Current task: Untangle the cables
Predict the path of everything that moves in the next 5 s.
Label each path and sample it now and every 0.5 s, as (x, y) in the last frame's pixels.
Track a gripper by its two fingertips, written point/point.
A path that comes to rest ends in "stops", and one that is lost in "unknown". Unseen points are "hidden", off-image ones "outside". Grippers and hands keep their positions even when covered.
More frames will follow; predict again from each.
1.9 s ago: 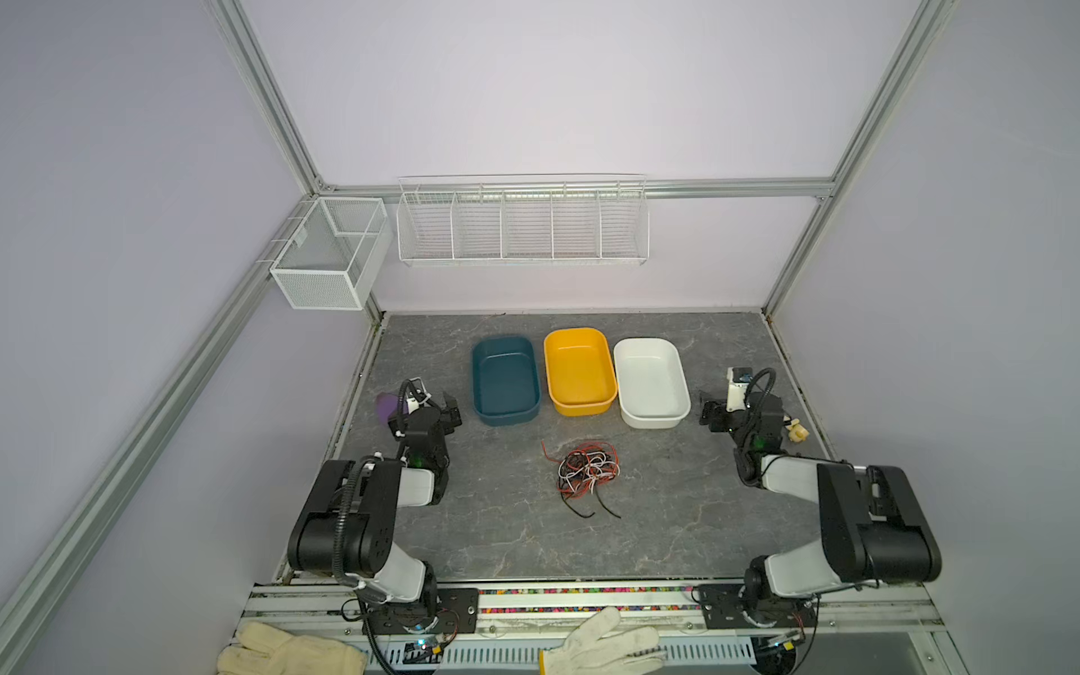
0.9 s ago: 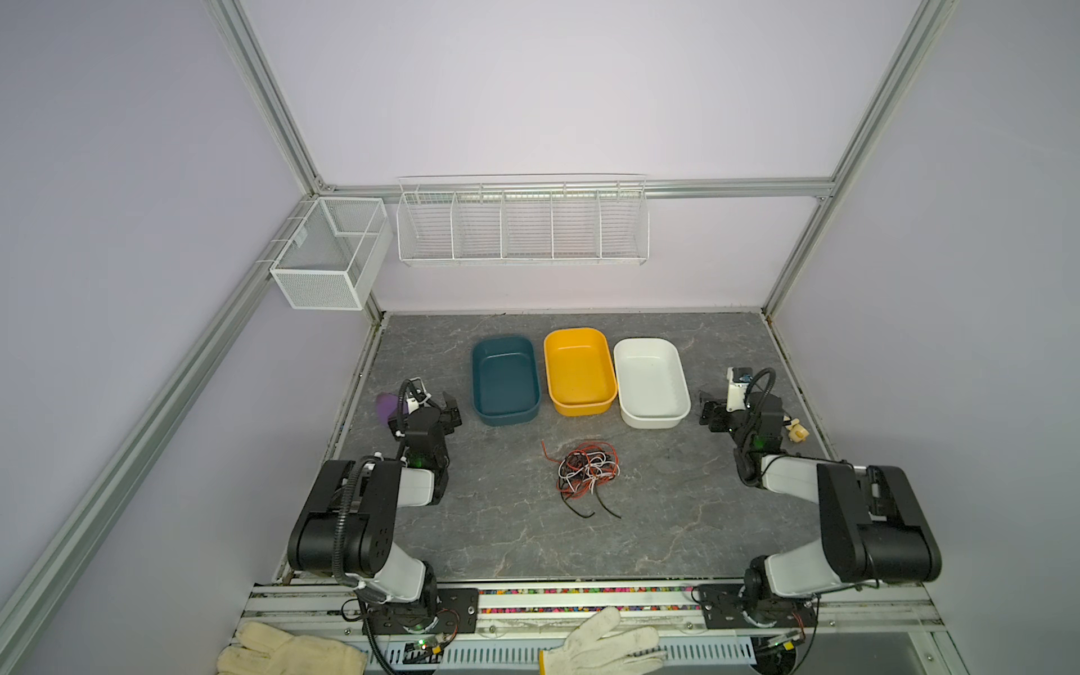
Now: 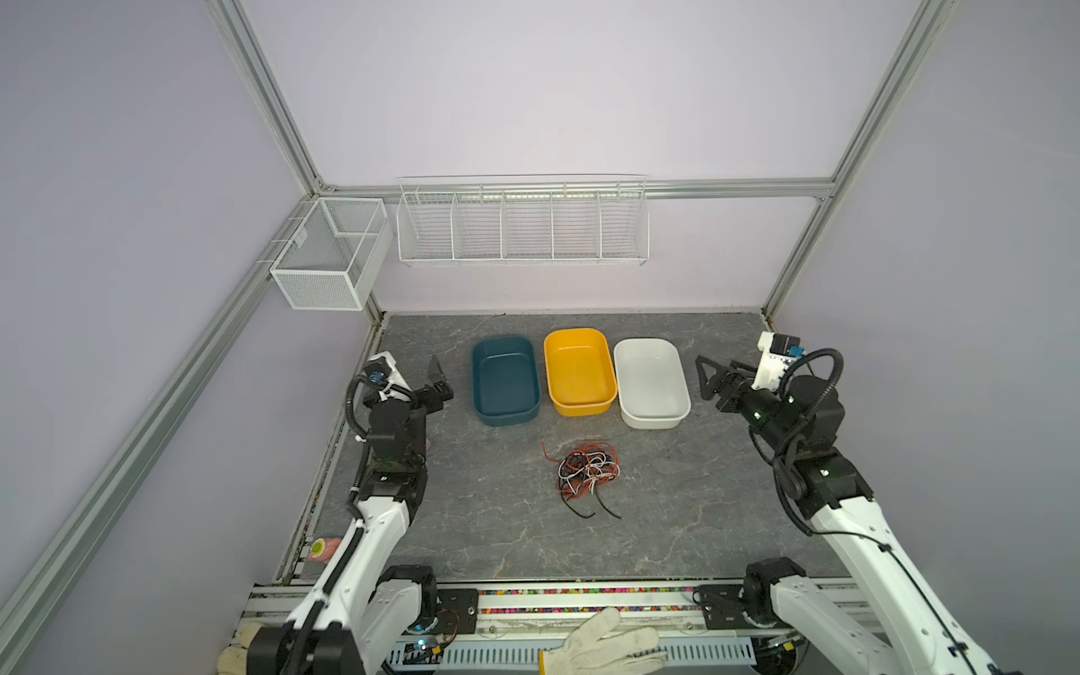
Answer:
red cable: (591, 466) (591, 466) (591, 466) (591, 465) (592, 464) (593, 465) (594, 467) (597, 467) (617, 461) (648, 445) (737, 435)
tangled cable bundle: (587, 472) (587, 472) (587, 472) (587, 472) (587, 473) (584, 475) (581, 477) (575, 480) (562, 484) stops
robot's left gripper: (388, 375)/(433, 359) (438, 398)/(475, 386) (504, 441)/(546, 438) (528, 466)/(567, 463) (549, 474)/(583, 472) (555, 478)/(575, 476) (559, 481)/(561, 481) (545, 478)/(546, 478) (519, 486)/(521, 486) stops
robot's right gripper: (696, 358)/(728, 363) (636, 426)/(669, 425) (611, 463)/(637, 456) (607, 466)/(628, 460) (599, 462)/(613, 458) (596, 466)/(599, 465) (602, 469)/(603, 469) (620, 457)/(621, 456) (663, 442)/(664, 441) (718, 421)/(719, 421) (776, 410)/(778, 409)

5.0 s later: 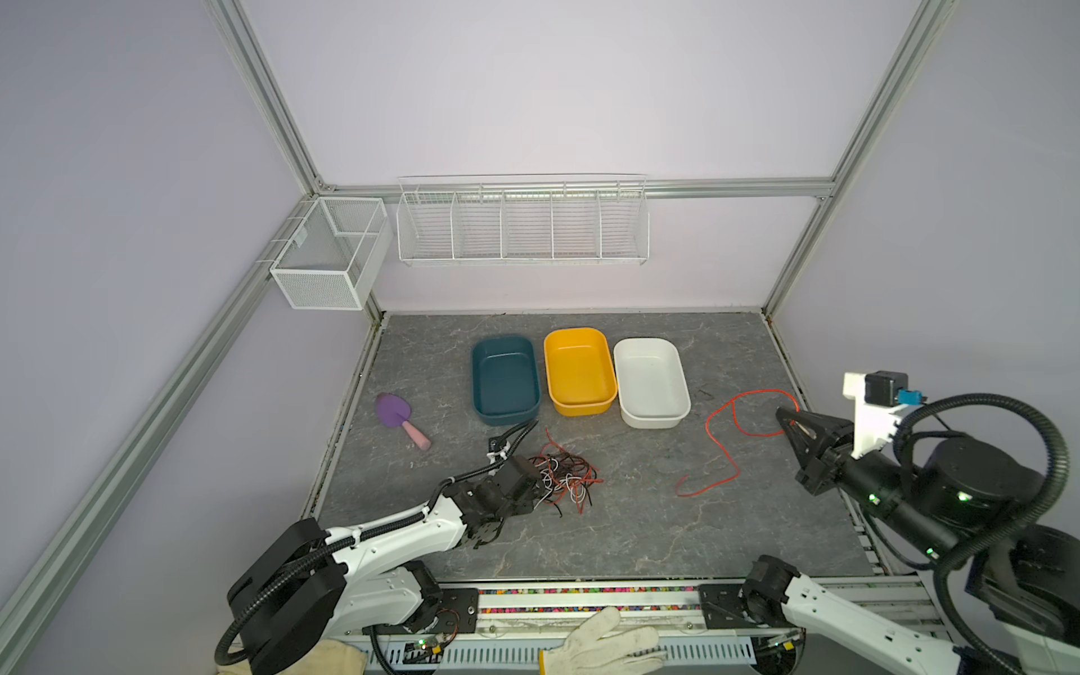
red cable: (737, 435) (715, 418) (711, 411) (687, 414) (661, 392) (631, 358) (604, 351) (587, 357) (584, 377) (584, 384) (584, 387)
robot's left gripper: (515, 489)/(516, 489) (524, 479)/(526, 479) (509, 457)/(553, 455) (498, 416)/(545, 431) (503, 412)/(543, 439) (485, 402)/(530, 425) stops
robot's right gripper: (776, 410)/(778, 409) (755, 406)/(757, 405) (731, 404)/(733, 404) (709, 399)/(710, 398) (681, 371)/(683, 370) (642, 333)/(644, 333) (604, 317)/(606, 317) (593, 329)/(594, 329) (585, 362)/(586, 362) (586, 367)/(591, 367) (589, 364)/(604, 362)

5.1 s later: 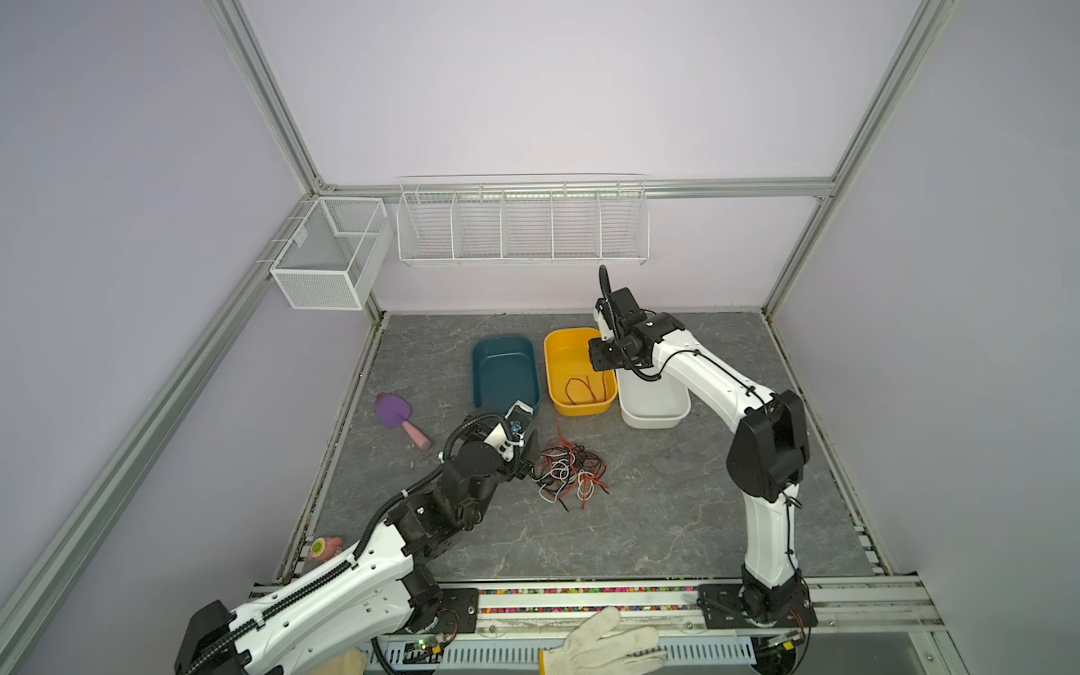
red cable: (584, 388) (582, 388) (579, 384) (572, 366) stops
robot's left gripper: (489, 405)/(532, 431) (490, 404)/(533, 430) (490, 404)/(533, 431) (491, 404)/(534, 431) (493, 404)/(535, 431) (503, 408)/(543, 438) (503, 421)/(546, 445) (508, 454)/(547, 479) (518, 466)/(555, 491) (522, 462)/(557, 491) (516, 450)/(551, 479)
robot's right gripper: (591, 359)/(606, 358) (584, 389)/(601, 385) (583, 391)/(587, 390) (568, 361)/(569, 360) (577, 371)/(597, 366) (589, 418)/(610, 414) (578, 453)/(595, 448) (565, 450)/(577, 447) (568, 452)/(569, 451) (575, 435)/(576, 434) (593, 429)/(594, 428)

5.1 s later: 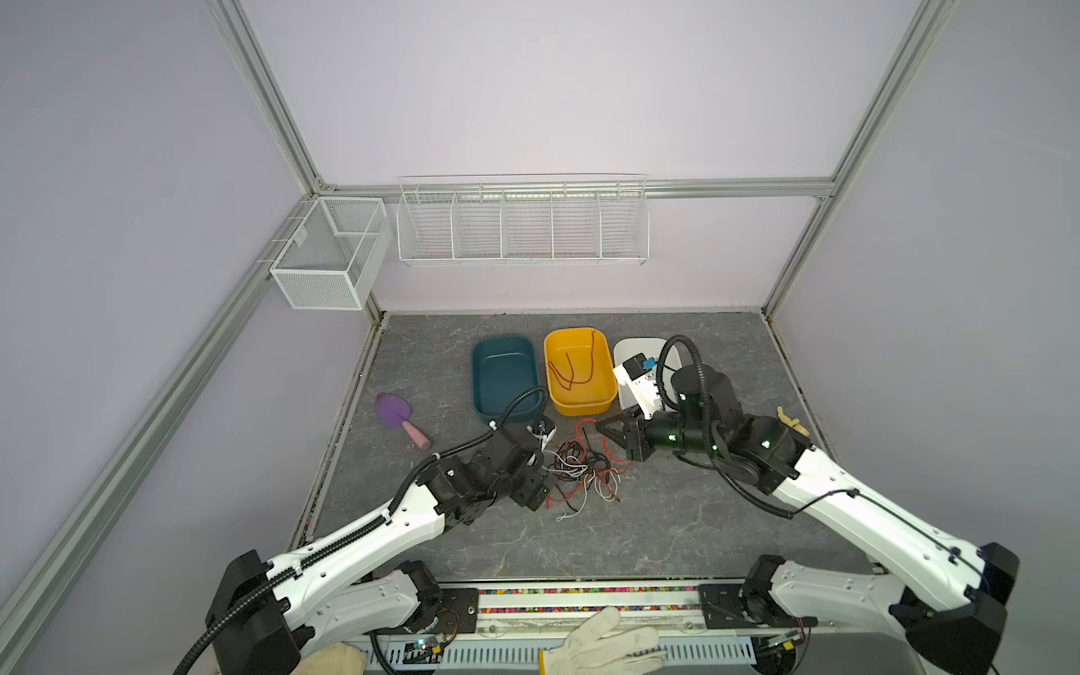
red cable: (596, 457) (609, 440) (614, 418) (621, 374) (612, 356) (598, 362) (588, 368) (581, 371) (575, 373) stops
robot's right gripper: (596, 427)/(598, 426) (617, 401)/(619, 400) (629, 373)/(631, 372) (645, 326)/(646, 325) (628, 326)/(630, 326) (612, 324)/(614, 324) (591, 335)/(592, 335) (579, 348)/(580, 348) (569, 352)/(571, 352) (563, 342)/(565, 342) (572, 358)/(574, 358)

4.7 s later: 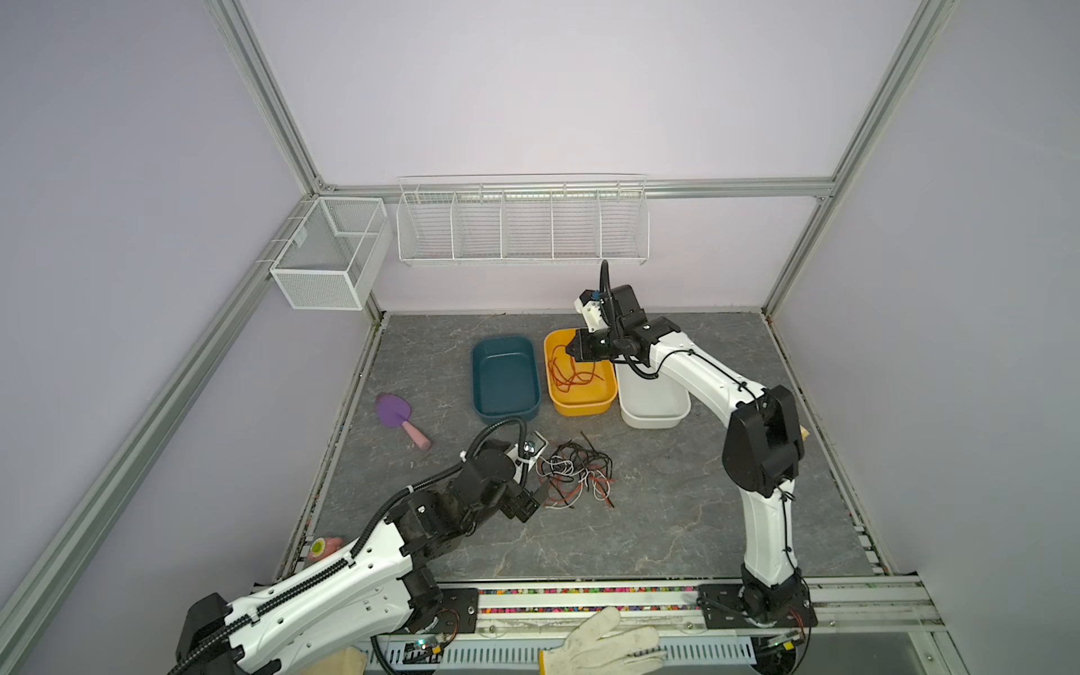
robot's left gripper: (510, 446)/(545, 481) (509, 446)/(545, 481) (509, 446)/(545, 481) (509, 446)/(545, 481) (511, 449)/(545, 484) (523, 446)/(561, 476) (529, 464)/(569, 481) (525, 475)/(563, 485) (520, 490)/(556, 495) stops
robot's right gripper: (566, 350)/(568, 350) (576, 370)/(578, 370) (582, 373)/(585, 374) (585, 368)/(595, 368) (584, 357)/(618, 356) (601, 414)/(634, 405) (602, 465)/(635, 453) (598, 482)/(624, 469) (600, 493)/(616, 482) (599, 497)/(611, 488) (596, 495)/(606, 488)

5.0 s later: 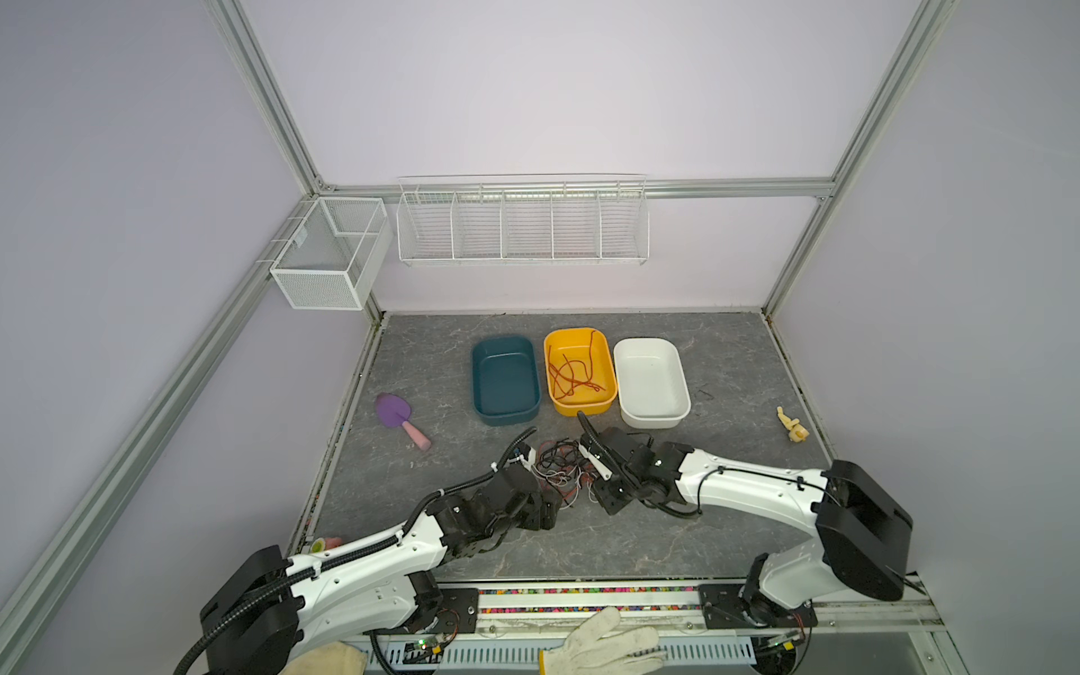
red cable: (569, 479) (567, 478) (565, 474) (570, 477) (569, 476) (567, 474) (574, 475) (585, 470) (600, 448) (615, 415) (630, 381)
tangled cable bundle: (564, 467) (562, 467) (559, 466) (560, 466) (560, 466) (560, 466) (565, 469) (571, 473) (577, 475) (582, 475) (588, 476)
robot's right gripper: (596, 495)/(605, 488) (590, 496)/(606, 483) (590, 493)/(596, 489) (590, 497)/(594, 493) (593, 501)/(599, 495) (591, 496)/(593, 495) (591, 489)/(592, 488) (598, 470)/(600, 469) (611, 452)/(613, 450) (637, 413)/(639, 411) (659, 381)/(661, 379)

